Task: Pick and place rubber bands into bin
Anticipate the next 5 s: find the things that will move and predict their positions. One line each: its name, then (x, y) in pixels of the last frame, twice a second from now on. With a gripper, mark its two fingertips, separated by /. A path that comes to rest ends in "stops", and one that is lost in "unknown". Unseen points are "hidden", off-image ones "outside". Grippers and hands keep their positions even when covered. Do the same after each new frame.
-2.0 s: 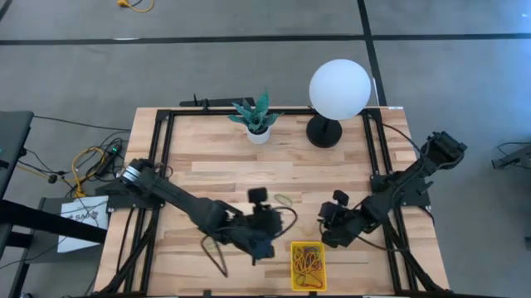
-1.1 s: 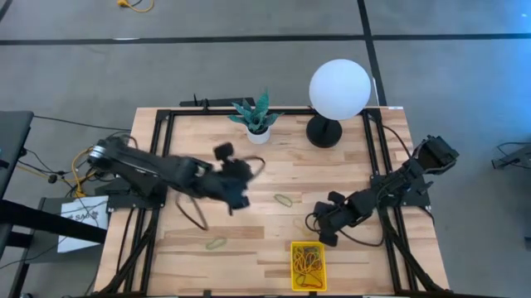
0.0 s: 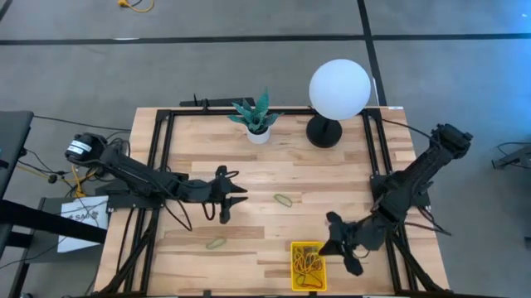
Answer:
yellow rubber band: (312, 255) (308, 265) stops
green rubber band: (283, 199) (283, 199) (283, 199) (283, 199) (283, 199) (283, 199) (292, 224) (302, 248) (304, 259) stops
robot's left gripper: (248, 191)/(248, 197) (247, 193)/(248, 198) (246, 194)/(247, 199) (246, 193)/(247, 198) (245, 191)/(247, 196) (245, 190)/(247, 196) (245, 191)/(247, 196) (244, 191)/(245, 196) (242, 191)/(244, 195) (238, 206)/(239, 211) (224, 233)/(224, 239)
robot's right gripper: (319, 253)/(319, 253) (312, 263)/(312, 263) (313, 260)/(313, 257) (292, 214)/(293, 211) (286, 198)/(287, 196) (286, 198)/(287, 195) (290, 209)/(290, 209) (309, 249)/(309, 249) (309, 255)/(308, 253) (307, 253)/(306, 250) (305, 250)/(305, 247)

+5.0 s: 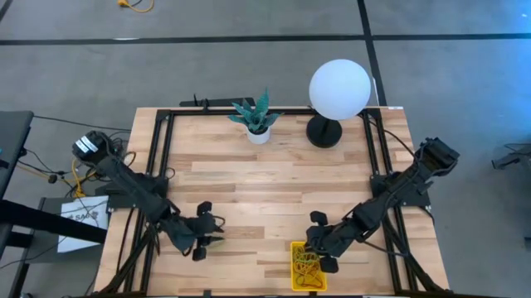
green rubber band: (216, 243) hidden hidden (246, 249) (292, 263) hidden hidden (309, 267) stops
robot's left gripper: (224, 233)/(224, 239) (224, 238)/(224, 244) (224, 235)/(224, 239) (248, 249)/(248, 249) (294, 264)/(294, 264) (322, 279)/(322, 279) (319, 272)/(318, 273) (318, 267)/(316, 274) (292, 233)/(291, 242) (242, 178)/(244, 187) (205, 175)/(208, 183)
robot's right gripper: (305, 250)/(305, 247) (305, 249)/(304, 246) (305, 249)/(304, 246) (310, 252)/(309, 248) (319, 235)/(319, 232) (320, 234)/(320, 230) (319, 233)/(319, 230) (314, 226)/(314, 223) (330, 217)/(330, 213) (342, 209)/(341, 205) (362, 219)/(360, 216)

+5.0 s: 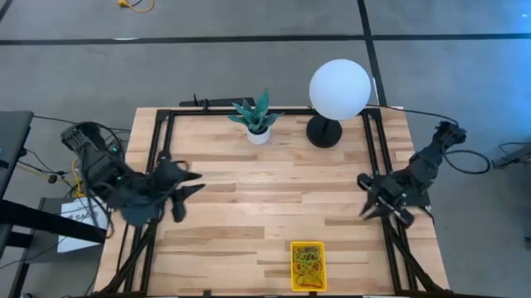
robot's left gripper: (205, 175)/(208, 183) (208, 198)/(206, 205) (197, 176)/(195, 183) (201, 174)/(199, 181) (193, 174)/(191, 182) (196, 176)/(193, 184) (198, 175)/(195, 183) (205, 176)/(204, 182) (210, 181)/(209, 187) stops
robot's right gripper: (362, 219)/(360, 216) (361, 216)/(358, 213) (360, 201)/(357, 197) (350, 200)/(348, 196) (351, 197)/(348, 194) (340, 185)/(339, 181) (339, 185)/(337, 181) stops

